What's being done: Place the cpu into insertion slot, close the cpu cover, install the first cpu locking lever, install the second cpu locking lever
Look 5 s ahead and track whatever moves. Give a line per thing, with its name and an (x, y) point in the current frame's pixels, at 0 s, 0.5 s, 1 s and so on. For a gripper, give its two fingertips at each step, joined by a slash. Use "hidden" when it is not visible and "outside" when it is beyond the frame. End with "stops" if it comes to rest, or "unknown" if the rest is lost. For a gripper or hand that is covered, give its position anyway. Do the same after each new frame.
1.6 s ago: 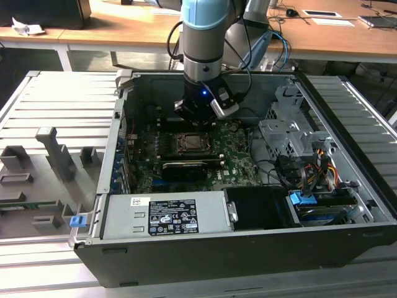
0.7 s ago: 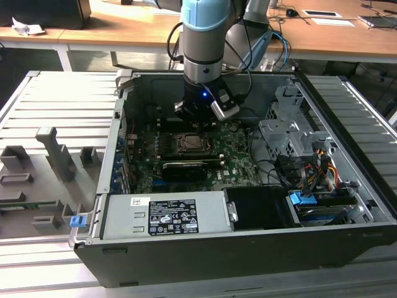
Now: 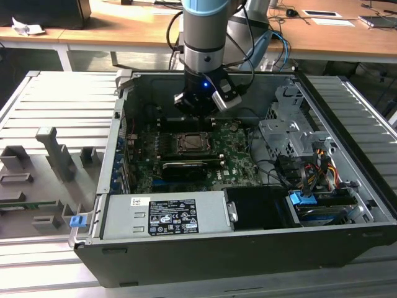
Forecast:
gripper: (201, 125)/(200, 125) (201, 125)/(200, 125) (201, 126)/(201, 126) (201, 128)/(201, 128) (201, 128)/(201, 128) (201, 129)/(201, 129) (201, 130)/(201, 130) (200, 133)/(199, 133) (200, 137)/(200, 137) stops

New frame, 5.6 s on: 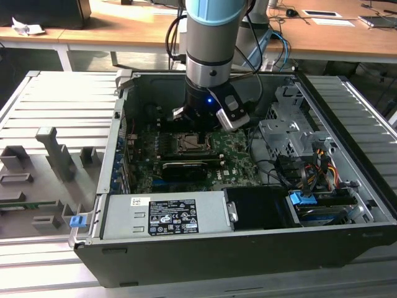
gripper: (201, 143)/(201, 143) (201, 144)/(201, 144) (202, 146)/(201, 146) (200, 145)/(200, 145) (196, 147)/(196, 147) (195, 147)/(195, 147) (194, 150)/(193, 150) (193, 151)/(192, 151) (187, 153)/(187, 153) (181, 153)/(181, 153) (179, 155)/(179, 155)

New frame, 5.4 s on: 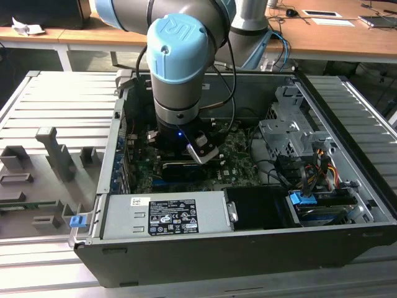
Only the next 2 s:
gripper: (178, 156)/(178, 156) (177, 155)/(177, 155) (176, 154)/(176, 154) (175, 151)/(175, 151) (175, 147)/(175, 147)

